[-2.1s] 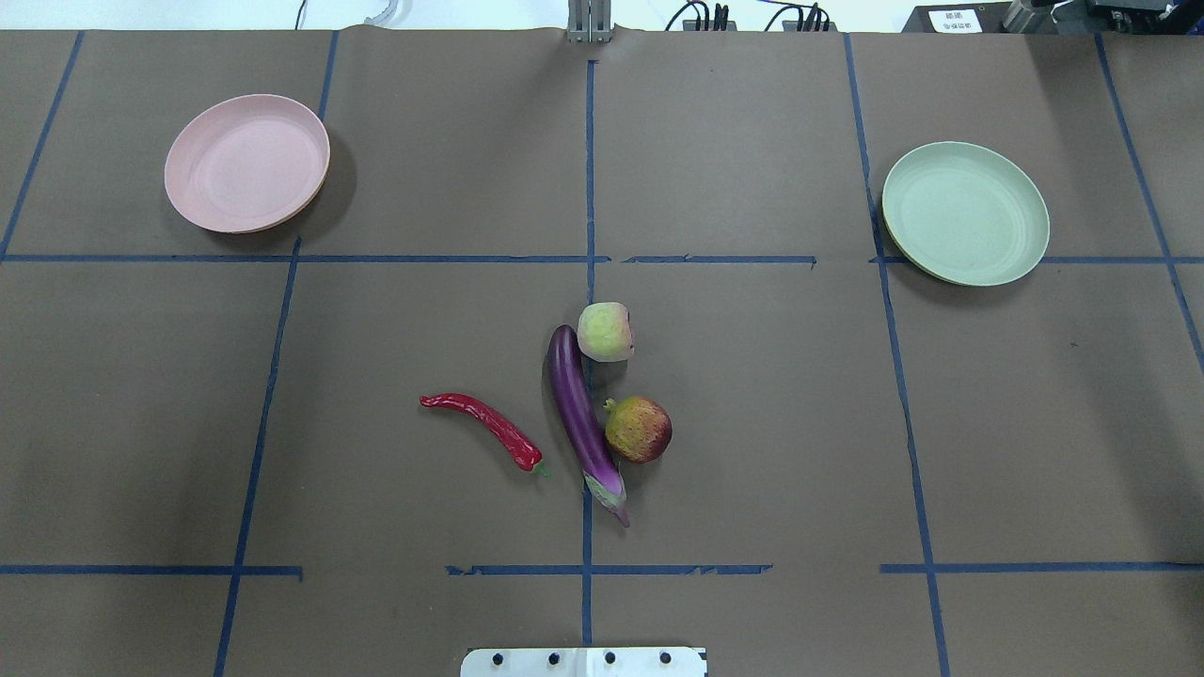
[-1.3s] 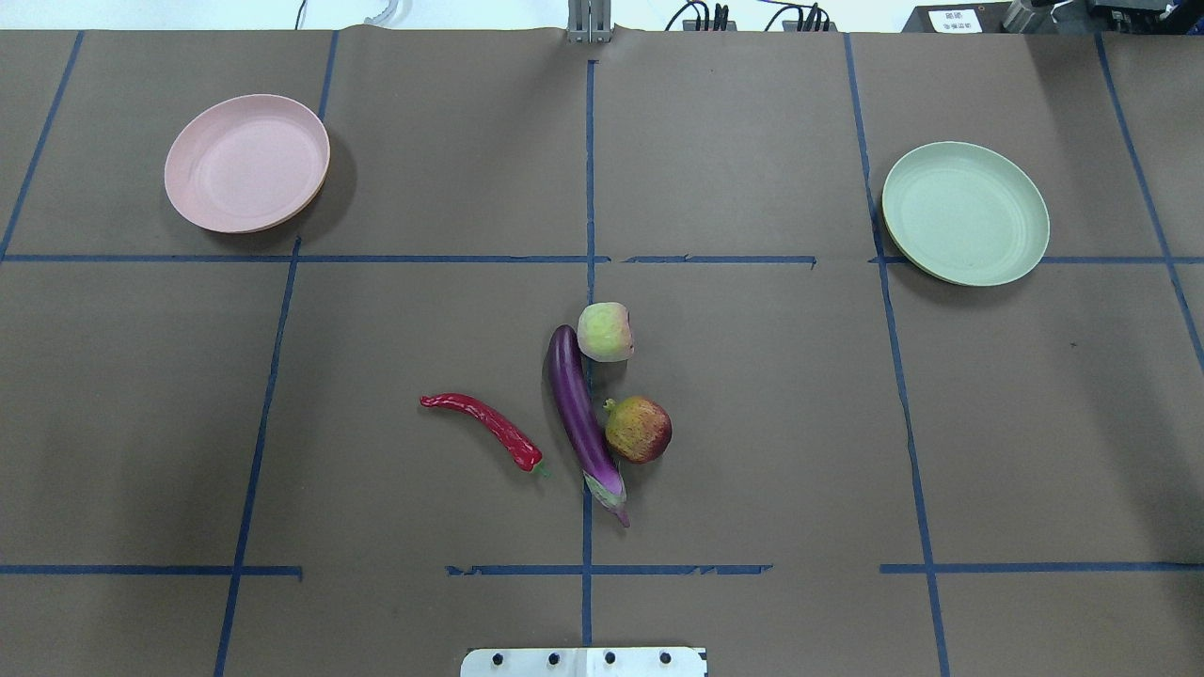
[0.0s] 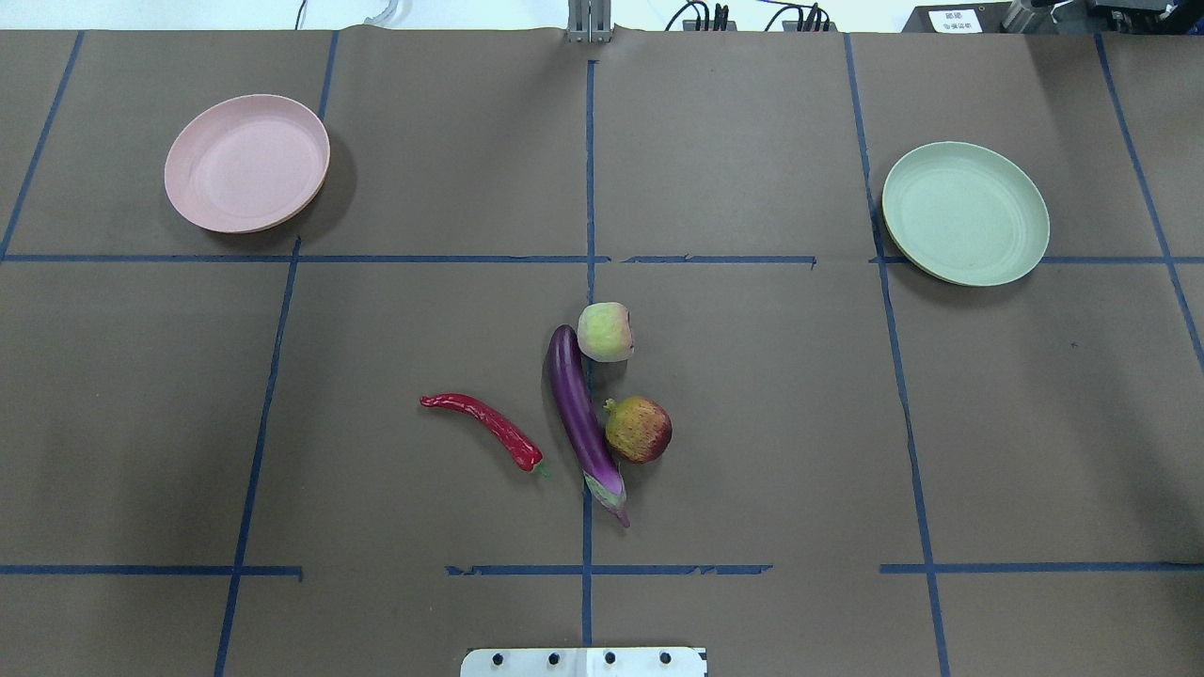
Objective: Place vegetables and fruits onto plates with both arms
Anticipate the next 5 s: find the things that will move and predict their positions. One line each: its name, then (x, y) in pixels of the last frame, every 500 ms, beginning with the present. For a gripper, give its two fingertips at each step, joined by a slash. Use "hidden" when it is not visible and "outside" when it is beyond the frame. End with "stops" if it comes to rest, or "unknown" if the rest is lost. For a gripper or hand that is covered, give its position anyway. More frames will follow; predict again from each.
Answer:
red-green pomegranate: (638, 429) (638, 429) (638, 429) (638, 429) (638, 429) (639, 430) (665, 419) (801, 322) (941, 212) (980, 179) (975, 194)
robot's left gripper: outside outside outside outside outside outside outside (79, 289)/(146, 285) (346, 364)/(414, 333) (464, 447)/(521, 398) (489, 472)/(538, 428)
robot's right gripper: (1199, 330)/outside (1003, 304)/(1063, 303) (737, 317)/(806, 329) (603, 360)/(678, 376) (600, 397)/(672, 416) (608, 412)/(678, 428) (622, 413)/(686, 427) (759, 318)/(829, 321) (911, 191)/(980, 183) (950, 174)/(1012, 166) (935, 182)/(1002, 173)

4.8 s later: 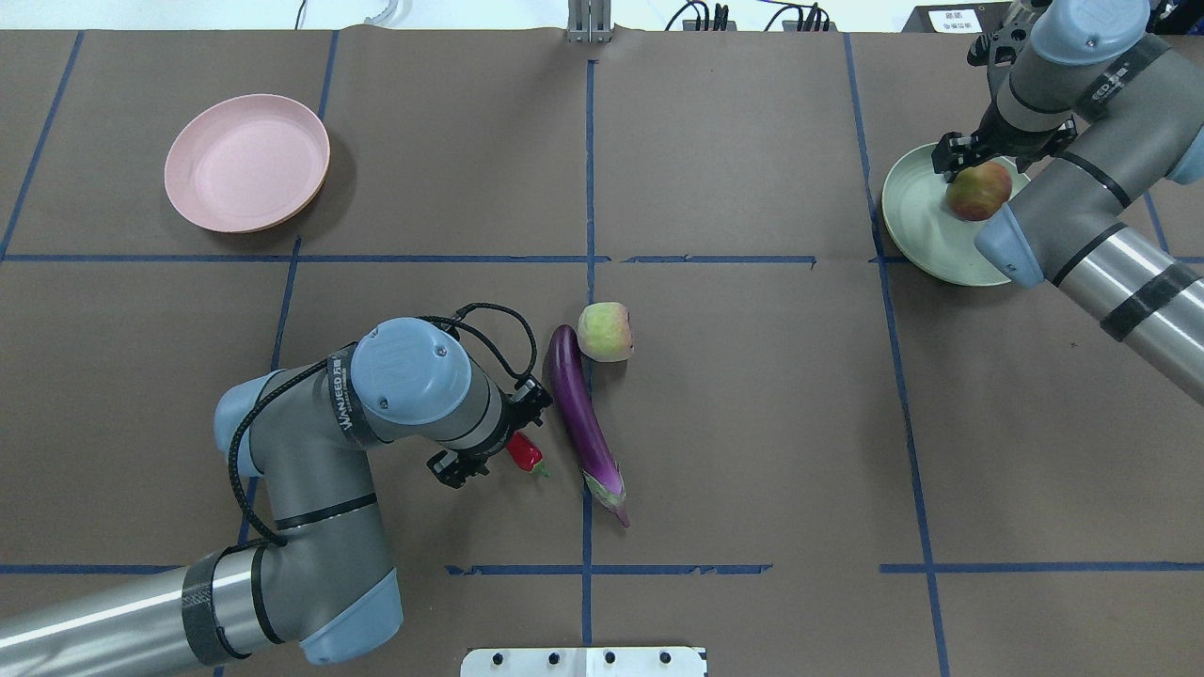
red chili pepper: (485, 423) (484, 425) (441, 346) (356, 249) (266, 186) (240, 163) stops
pale green peach: (606, 331) (606, 331) (606, 331) (606, 331) (606, 331) (606, 331) (655, 311) (730, 279) (806, 248) (889, 215) (947, 193)
red-green pomegranate: (978, 190) (972, 200) hidden (971, 201) (971, 201) (971, 201) hidden hidden hidden hidden (1001, 197)
robot's left gripper: (484, 466)/(538, 418) (497, 468)/(532, 436) (485, 382)/(499, 368) (379, 270)/(397, 261) (272, 202)/(290, 198) (243, 186)/(261, 183) (242, 167)/(269, 163) (329, 219)/(392, 204) (477, 353)/(541, 330) (538, 403)/(607, 382) (543, 417)/(613, 396)
robot's right gripper: (947, 178)/(1012, 168) (915, 186)/(982, 178) (763, 216)/(831, 221) (606, 265)/(675, 286) (563, 321)/(632, 339) (569, 330)/(638, 344) (570, 321)/(635, 332) (618, 314)/(670, 321) (788, 235)/(841, 232) (886, 197)/(936, 191) (910, 197)/(967, 189)

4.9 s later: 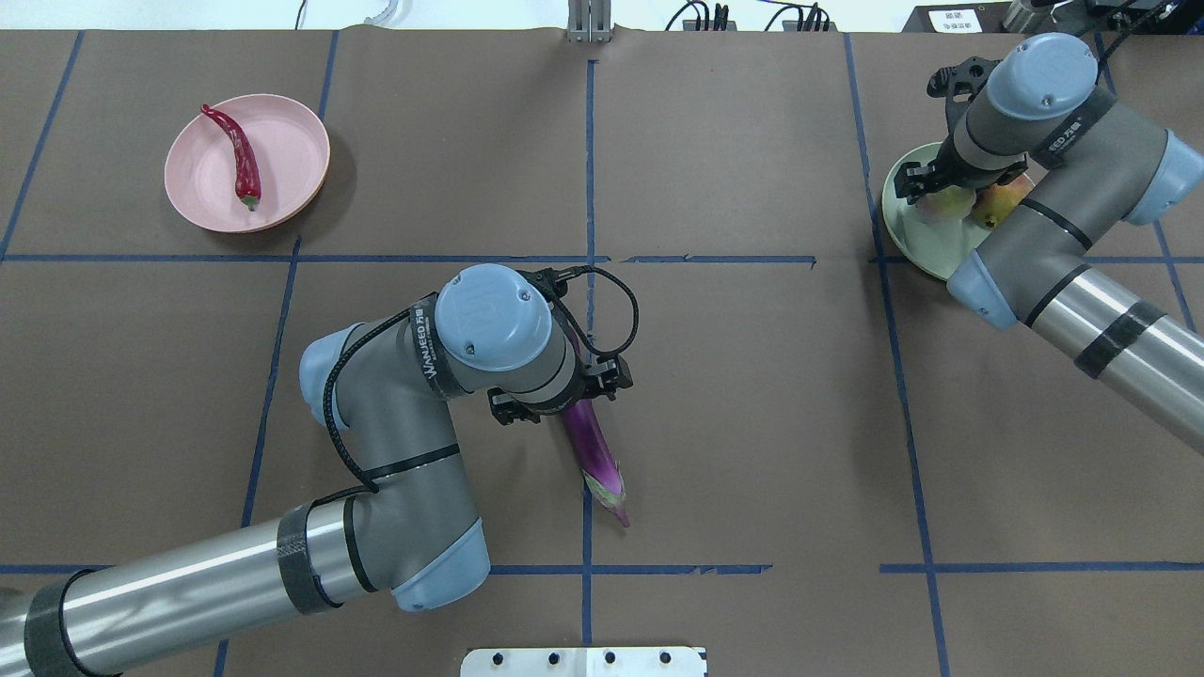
purple eggplant: (585, 421) (583, 414) (563, 368) (376, 236) (256, 147) (264, 145) (256, 147) stops
robot's left gripper: (543, 415)/(613, 394) (551, 440)/(614, 423) (550, 385)/(576, 376) (323, 205)/(350, 198) (246, 154)/(267, 152) (237, 152)/(295, 145) (179, 193)/(246, 185) outside/(62, 245) outside outside outside
robot's right gripper: (908, 197)/(960, 190) (926, 176)/(993, 171) (985, 184)/(1051, 189) (1055, 241)/(1122, 247) (1079, 262)/(1148, 268) (1078, 263)/(1147, 269) (1093, 275)/(1164, 282) (1198, 309)/outside outside outside outside

